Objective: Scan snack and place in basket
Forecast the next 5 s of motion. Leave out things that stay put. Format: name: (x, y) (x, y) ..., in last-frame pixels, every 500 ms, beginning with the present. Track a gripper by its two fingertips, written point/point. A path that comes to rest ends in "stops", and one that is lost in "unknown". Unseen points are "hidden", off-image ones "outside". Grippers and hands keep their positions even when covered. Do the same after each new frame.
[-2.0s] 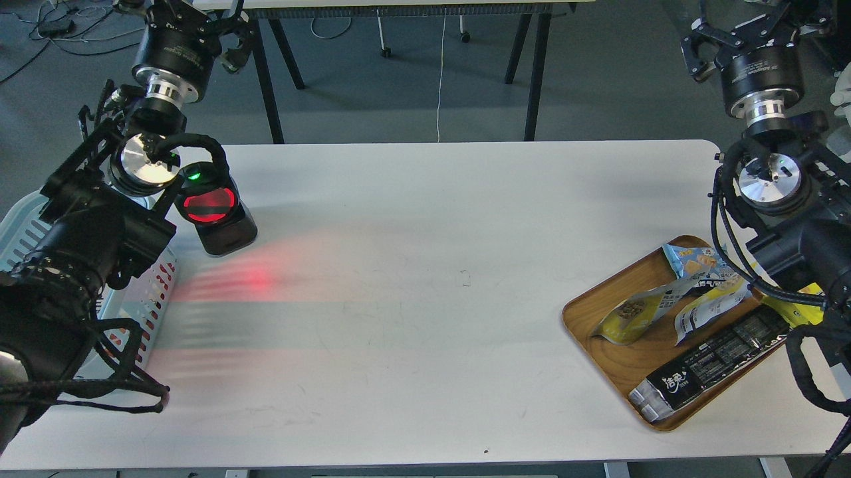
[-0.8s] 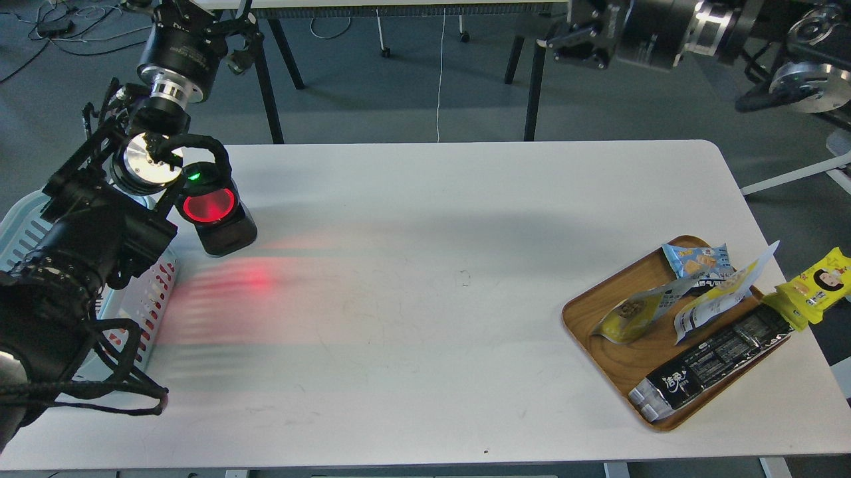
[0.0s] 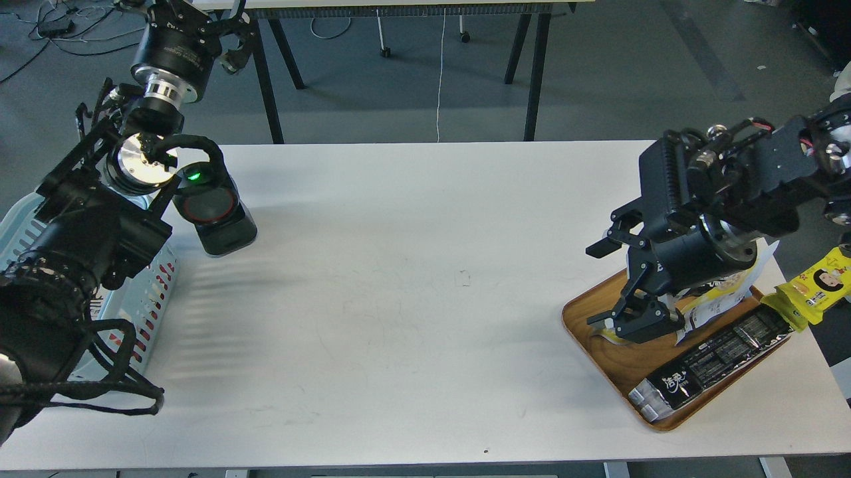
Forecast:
yellow and white snack pouch: (644, 309) (644, 309) (641, 312) (633, 303) (588, 267) (461, 250) (403, 276) (389, 292) (389, 298) stops
robot's left gripper: outside outside outside outside outside outside outside outside/(246, 1) outside/(246, 1) outside outside
robot's right gripper: (579, 314)/(581, 250) (641, 303)/(645, 254) (645, 295)/(647, 275) (644, 286)/(644, 286) (602, 242)/(602, 242) (471, 211)/(471, 211) (409, 258)/(409, 258) (395, 270)/(395, 269) (396, 279)/(394, 263) (387, 204)/(399, 155) (511, 62)/(546, 60)

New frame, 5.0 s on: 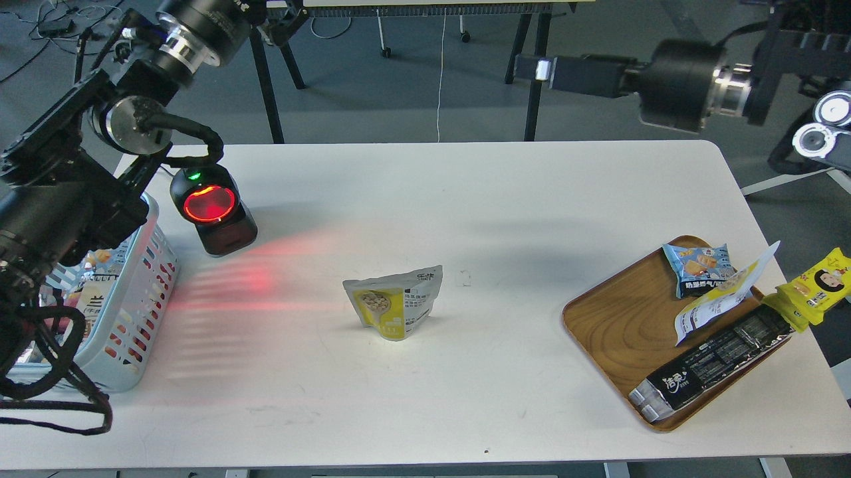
yellow and white snack pouch: (394, 300) (394, 300) (394, 300) (394, 300) (394, 297) (391, 287) (339, 258) (256, 225) (251, 223) (269, 230) (241, 212)
robot's left gripper: outside outside/(419, 18) (497, 192)/(460, 147) (447, 301)/(428, 245) (417, 273)/(416, 269) (399, 271)/(399, 271) (341, 239)/(341, 239) (255, 203)/(255, 203) (255, 203)/(255, 203) (271, 210)/(271, 210) (244, 193)/(244, 193)
robot's right gripper: (520, 54)/(555, 56) outside/(678, 46) outside/(706, 41) (738, 11)/(671, 55) (745, 12)/(677, 55) (758, 6)/(687, 48) outside/(714, 39) outside/(713, 34) outside/(712, 34) outside/(714, 28) outside/(712, 23)

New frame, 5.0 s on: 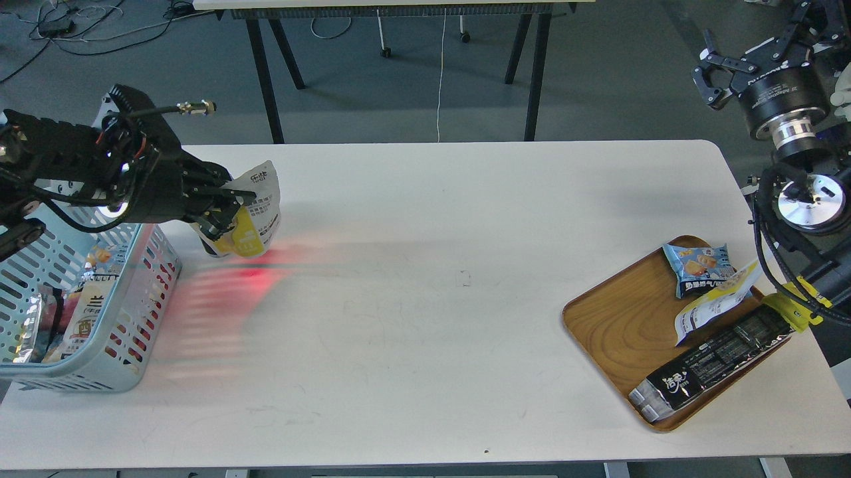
yellow and white snack pouch: (241, 212) (244, 212) (269, 226) (272, 230) (271, 230) (261, 232) (124, 198) (6, 185) (51, 239) (79, 271) (81, 274)
robot's left gripper: (245, 193)/(245, 193) (242, 189)/(242, 189) (276, 211)/(276, 211) (247, 195)/(247, 195) (242, 188)/(242, 188) (275, 219)/(275, 219) (151, 136)/(151, 136) outside (31, 179)/outside outside/(28, 17) outside
robot's right gripper: outside/(712, 23) outside/(715, 23) outside/(715, 22) outside/(715, 22) outside/(715, 18) outside/(716, 20) outside/(726, 17) outside/(719, 17) outside/(723, 17) outside/(729, 14) outside

